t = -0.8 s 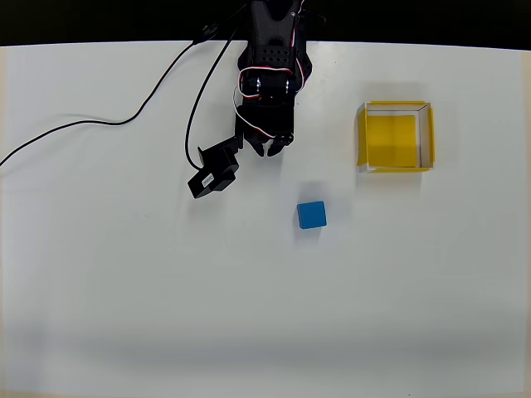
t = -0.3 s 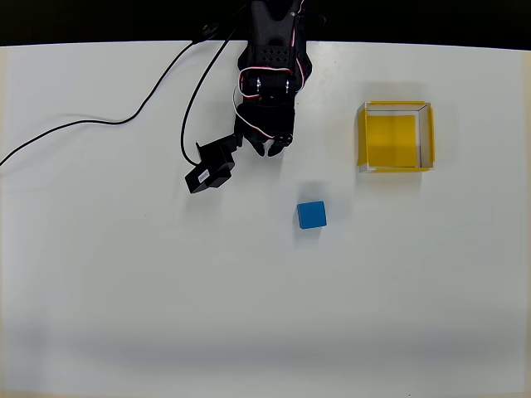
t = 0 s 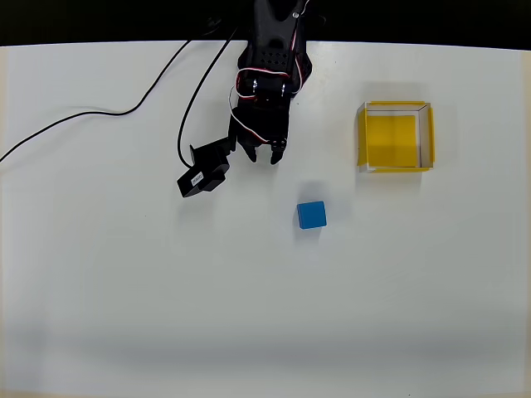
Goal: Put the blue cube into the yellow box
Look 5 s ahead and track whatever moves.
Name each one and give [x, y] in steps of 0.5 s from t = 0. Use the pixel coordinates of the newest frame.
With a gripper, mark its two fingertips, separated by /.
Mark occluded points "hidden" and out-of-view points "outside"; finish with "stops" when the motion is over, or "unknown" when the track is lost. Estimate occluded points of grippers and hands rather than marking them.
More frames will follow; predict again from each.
blue cube: [312, 215] [312, 215] [312, 215] [312, 215] [312, 215] [310, 216] [308, 218] [306, 221] [333, 215] [375, 180] [403, 144]
gripper: [256, 161]/[268, 163] [252, 210]/[297, 215] [272, 232]/[323, 233] [282, 228]/[331, 230] [288, 223]/[334, 224] [294, 223]/[331, 222] [296, 221]/[319, 219] [294, 229]/[316, 224] [310, 232]/[333, 225] [372, 200]/[393, 186] [402, 153]/[421, 136]

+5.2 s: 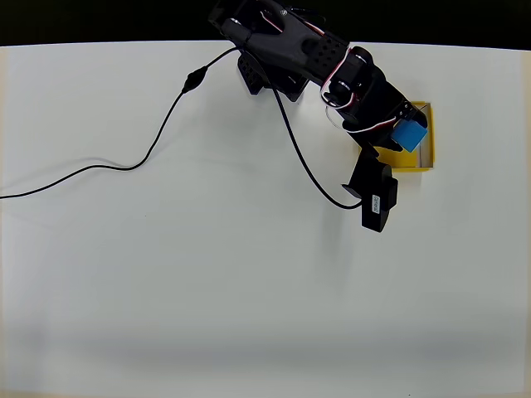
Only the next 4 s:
blue cube: [408, 134] [399, 140] [389, 129] stops
gripper: [404, 149]/[422, 132] [393, 157]/[411, 142] [388, 149]/[411, 131] [408, 164]/[434, 139] [370, 211]/[380, 205] [276, 208]/[276, 208] [264, 176]/[264, 176] [264, 155]/[264, 155] [264, 155]/[264, 155]

